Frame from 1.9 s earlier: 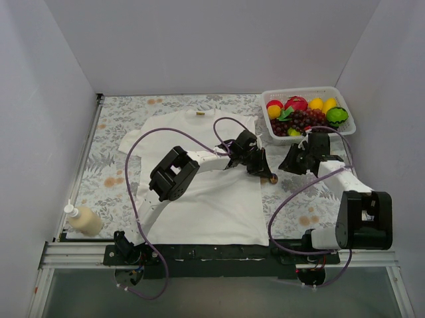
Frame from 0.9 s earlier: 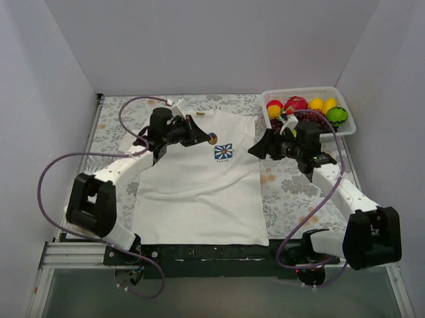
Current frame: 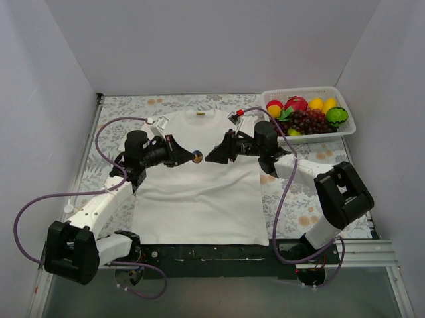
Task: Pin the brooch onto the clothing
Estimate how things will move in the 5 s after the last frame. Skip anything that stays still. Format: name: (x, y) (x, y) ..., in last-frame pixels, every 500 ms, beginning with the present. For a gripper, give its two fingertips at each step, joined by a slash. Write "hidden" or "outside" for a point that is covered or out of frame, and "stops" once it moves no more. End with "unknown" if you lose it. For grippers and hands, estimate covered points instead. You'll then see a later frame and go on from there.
round brooch: (197, 156) (200, 158) (200, 158) (205, 151) (203, 151) (205, 153) (212, 156) hidden hidden (212, 152) (209, 152)
robot's left gripper: (194, 155)/(195, 155) (197, 156)/(198, 156) (196, 156)/(200, 157) (187, 142)/(201, 141) (187, 144)/(201, 140) (185, 144)/(200, 140) (185, 144)/(200, 138) (185, 143)/(201, 138) (186, 141)/(201, 136) (185, 142)/(199, 135) (189, 144)/(201, 138)
robot's right gripper: (205, 158)/(208, 154) (203, 155)/(205, 153) (202, 157)/(202, 157) (208, 149)/(208, 149) (205, 150)/(205, 150) (207, 151)/(207, 151) (209, 148)/(209, 148) (208, 154)/(208, 154) (211, 153)/(211, 153) (213, 156)/(213, 156) (208, 152)/(208, 152)

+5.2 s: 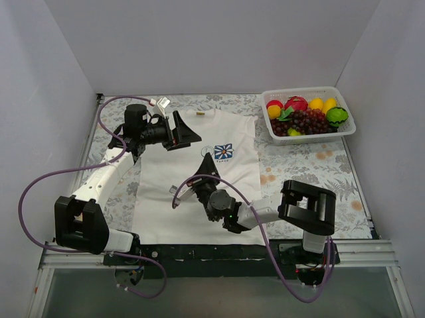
round brooch: (207, 152) (205, 154) (205, 154) (206, 153) (206, 153) (205, 152) (203, 151) (203, 150) (203, 151) (204, 159) (209, 167)
robot's left gripper: (190, 144)/(201, 138) (195, 148)/(201, 144) (201, 154)/(205, 151) (204, 151)/(205, 151) (204, 151)/(205, 150) (203, 147)/(204, 147) (202, 148)/(202, 148) (201, 149)/(202, 149) (200, 144)/(201, 144) (202, 155)/(203, 155) (209, 163)/(209, 163)
robot's right gripper: (206, 153)/(206, 153) (204, 155)/(204, 155) (204, 156)/(204, 156) (205, 156)/(205, 156) (206, 156)/(204, 154) (212, 153)/(211, 148) (209, 158)/(215, 145) (211, 152)/(226, 130) (222, 151)/(234, 130) (218, 158)/(220, 141) (215, 160)/(214, 148)

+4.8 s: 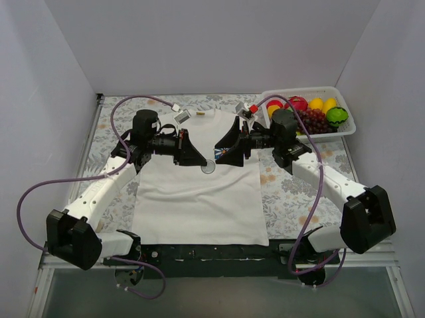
round brooch: (208, 166) (212, 167) (214, 166) (213, 162) (214, 153) (219, 141) (224, 129) (225, 127) (222, 129) (218, 140) (215, 152)
robot's left gripper: (207, 162)/(207, 162) (212, 162)/(212, 163) (214, 162)/(214, 162) (214, 155)/(216, 157) (204, 130)/(218, 140) (208, 124)/(220, 132) (218, 124)/(221, 131) (223, 126)/(224, 130) (222, 128)/(223, 128) (215, 143)/(215, 144) (211, 154)/(212, 154)
robot's right gripper: (215, 160)/(214, 147) (215, 162)/(213, 152) (213, 162)/(213, 159) (213, 159)/(213, 159) (216, 146)/(216, 146) (227, 132)/(227, 132) (231, 124)/(231, 124) (230, 123)/(230, 123) (226, 126)/(229, 118) (224, 133)/(225, 117) (214, 149)/(213, 139)

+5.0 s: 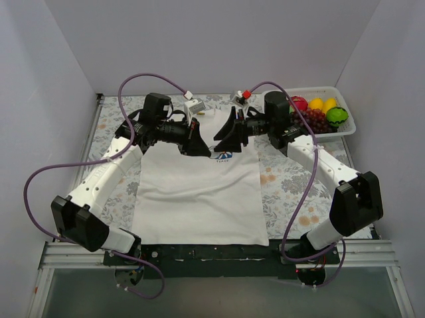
round brooch: (214, 152) (213, 149) (216, 142) (217, 135) (218, 135) (217, 136) (215, 136) (215, 141) (216, 141) (218, 136) (218, 135)
robot's left gripper: (211, 154)/(212, 154) (209, 150)/(213, 154) (205, 138)/(215, 149) (214, 135)/(218, 141) (215, 134)/(217, 137) (216, 134)/(216, 135) (212, 134)/(212, 134) (213, 141)/(214, 142) (214, 141)/(215, 141) (211, 135)/(214, 140) (215, 136)/(215, 137)
robot's right gripper: (214, 149)/(213, 139) (213, 146)/(213, 146) (218, 139)/(218, 139) (221, 132)/(221, 132) (222, 132)/(222, 132) (221, 133)/(221, 133) (223, 136)/(223, 125) (221, 138)/(221, 130) (219, 138)/(219, 138) (223, 133)/(223, 133) (223, 133)/(223, 133)

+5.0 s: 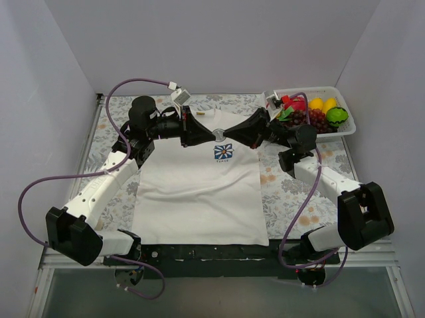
round brooch: (218, 135) (215, 128) (194, 124) hidden hidden hidden hidden hidden hidden hidden hidden
robot's left gripper: (215, 136)/(216, 136) (212, 130)/(212, 131) (192, 127)/(193, 127) (174, 134)/(175, 134) (170, 136)/(171, 137) (171, 133)/(172, 133) (168, 132)/(168, 132) (162, 135)/(163, 135) (164, 137)/(165, 137) (169, 140)/(170, 141) (177, 139)/(177, 139)
robot's right gripper: (223, 132)/(223, 132) (222, 140)/(224, 130) (223, 146)/(230, 133) (225, 159)/(232, 148) (227, 164)/(235, 152) (227, 166)/(235, 154) stops

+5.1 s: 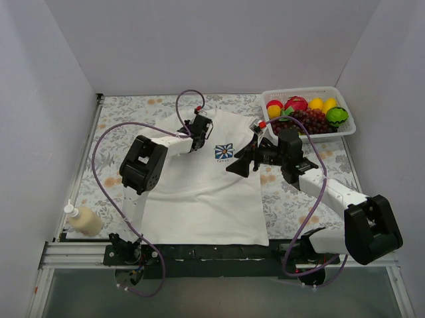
round brooch: hidden hidden (187, 127) (190, 129) (193, 133) (198, 139) (202, 146) (203, 149) stops
white T-shirt with flower print: (201, 177) (202, 177) (203, 178) (203, 178) (203, 181) (204, 185) (204, 187) stops
robot's left gripper: (179, 138)/(180, 138) (186, 138)/(187, 138) (187, 131)/(187, 131) (190, 132)/(190, 132) (192, 136)/(193, 136) (197, 145)/(198, 145) (200, 149)/(200, 149) (200, 152)/(201, 153) stops
robot's right gripper: (226, 167)/(234, 156) (226, 168)/(233, 156) (224, 167)/(232, 158) (216, 155)/(227, 148) (214, 159)/(223, 149) (210, 150)/(216, 136) (209, 152)/(214, 136) (207, 153)/(210, 138) (203, 152)/(205, 140) stops

